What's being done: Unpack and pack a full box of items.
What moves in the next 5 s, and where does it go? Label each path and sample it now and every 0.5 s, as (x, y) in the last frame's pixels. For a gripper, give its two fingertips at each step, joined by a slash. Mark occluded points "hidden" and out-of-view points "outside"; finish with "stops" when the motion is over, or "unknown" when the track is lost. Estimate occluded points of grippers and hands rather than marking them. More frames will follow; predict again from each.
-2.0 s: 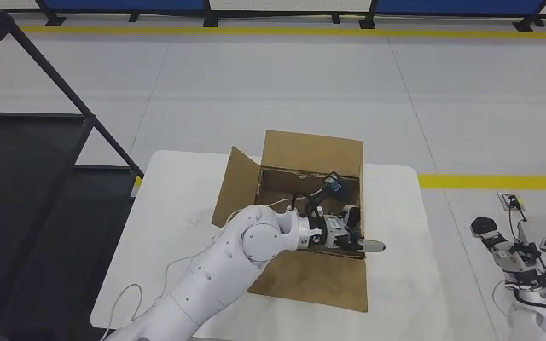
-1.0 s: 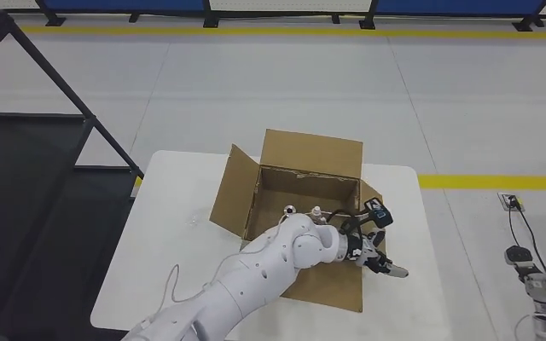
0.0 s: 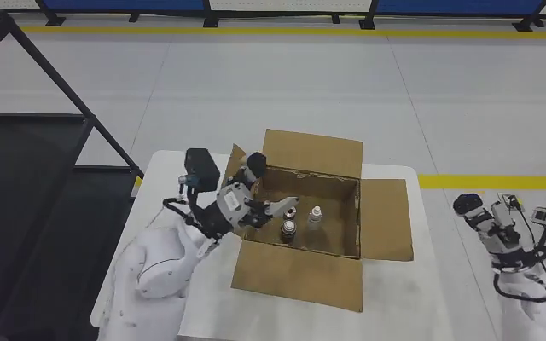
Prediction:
white bottle: (315, 217) (315, 217) (315, 217) (316, 214) (316, 211) (317, 207) (374, 214) (428, 222) (416, 228) hidden hidden
robot's left gripper: (261, 154)/(299, 203) (131, 197)/(164, 224) (136, 206)/(162, 233) (136, 204)/(161, 222) stops
robot's right gripper: (503, 205)/(463, 196) (333, 220)/(346, 200) (308, 224)/(330, 205) (299, 223)/(334, 198) (296, 224)/(332, 202) (304, 210)/(312, 205) (407, 176)/(418, 178) (418, 219)/(428, 220) (407, 227)/(420, 228) (422, 207)/(473, 221) (321, 217)/(368, 195)

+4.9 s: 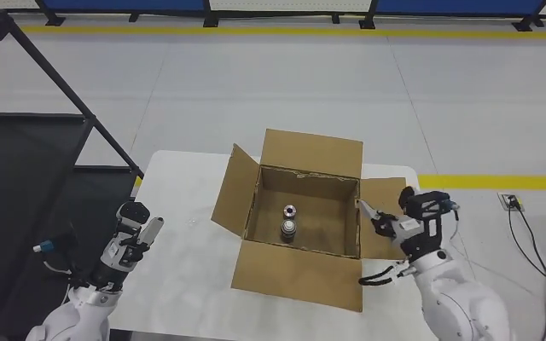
purple spray can: (288, 231) (288, 231) (288, 231) (311, 210) (386, 217) (437, 254) (415, 264) stops
robot's right gripper: (355, 203)/(407, 190) (270, 239)/(308, 212) (267, 240)/(298, 220) (285, 214)/(295, 209) (404, 202)/(418, 202) (430, 253)/(442, 256) (410, 255)/(421, 257) (396, 253)/(434, 260) (414, 234)/(460, 248) (390, 242)/(424, 245) (398, 221)/(415, 226)

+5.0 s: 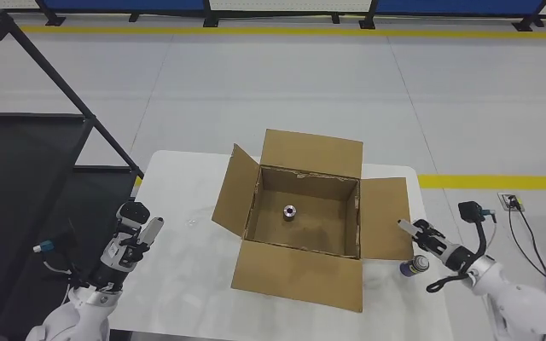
small metal cylinder: (289, 212) (288, 212) (282, 214) (281, 214) (282, 215) (281, 208) (280, 201) (294, 199) (369, 221) (392, 273) (388, 279)
robot's left gripper: (136, 204)/(160, 221) (136, 204)/(160, 221) (136, 204)/(160, 221) (135, 204)/(159, 221) (110, 208)/(133, 219) (98, 213)/(119, 222) stops
robot's right gripper: (398, 221)/(415, 226) (393, 214)/(395, 215) (384, 210)/(385, 210) (405, 195)/(432, 198) (294, 231)/(339, 202) (262, 225)/(298, 202) (269, 219)/(287, 210) (275, 190)/(282, 187) (363, 220)/(373, 217) (388, 273)/(397, 270) (385, 277)/(393, 275)

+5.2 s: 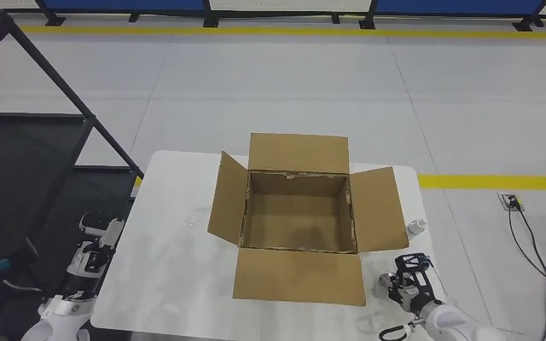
small metal cylinder: (387, 280) (385, 278) hidden hidden hidden (384, 278) (384, 278) (384, 278) (393, 269) (409, 249) (384, 226)
robot's right gripper: (383, 278)/(391, 276) (369, 276)/(398, 270) (356, 264)/(377, 256) (336, 261)/(356, 249) (354, 276)/(395, 259) (359, 281)/(402, 264) (363, 296)/(402, 277) (363, 289)/(397, 274) (383, 272)/(390, 270) (408, 248)/(415, 247) (393, 227)/(401, 225)

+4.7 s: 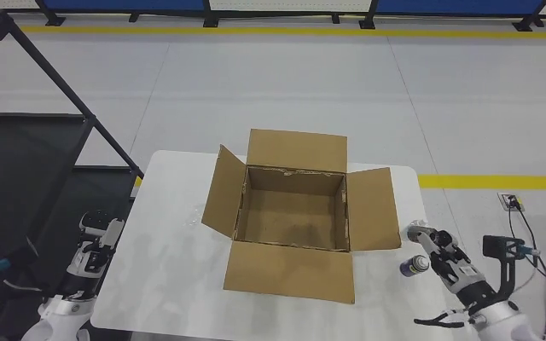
purple spray can: (415, 266) hidden (415, 266) (415, 266) (415, 266) (415, 266) (415, 266) (415, 266) (415, 266) (422, 254) (415, 238)
small metal cylinder: (418, 234) (361, 222) (279, 208) hidden hidden hidden hidden hidden (280, 211) stops
robot's right gripper: (420, 233)/(427, 233) (355, 220)/(363, 218) (274, 210)/(281, 206) (264, 208)/(271, 205) (267, 209)/(276, 206) (256, 210)/(295, 197) (268, 207)/(314, 191) (390, 226)/(444, 229) (401, 263)/(447, 265) (406, 262)/(428, 262) (424, 228)/(438, 230)

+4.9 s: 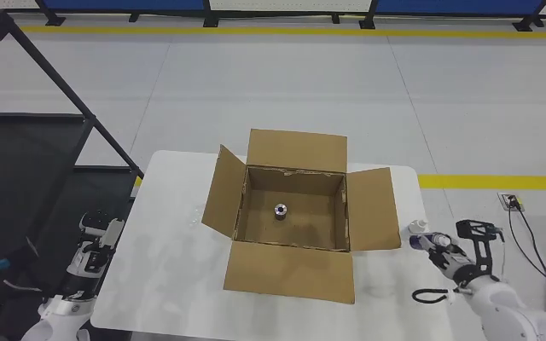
white bottle: (414, 229) (414, 229) (414, 229) (414, 229) (414, 229) (414, 229) (414, 229) (414, 229) (414, 229) (418, 226) (433, 215)
purple spray can: (430, 241) (356, 224) (308, 212) (297, 210) (300, 211) stops
robot's right gripper: (420, 238)/(434, 239) (374, 216)/(389, 213) (280, 215)/(293, 208) (293, 208)/(305, 203) (287, 213)/(308, 204) (306, 196)/(344, 188) (414, 224)/(464, 228) (401, 235)/(445, 236) (397, 228)/(426, 228) (404, 225)/(414, 226) (433, 205)/(443, 208)

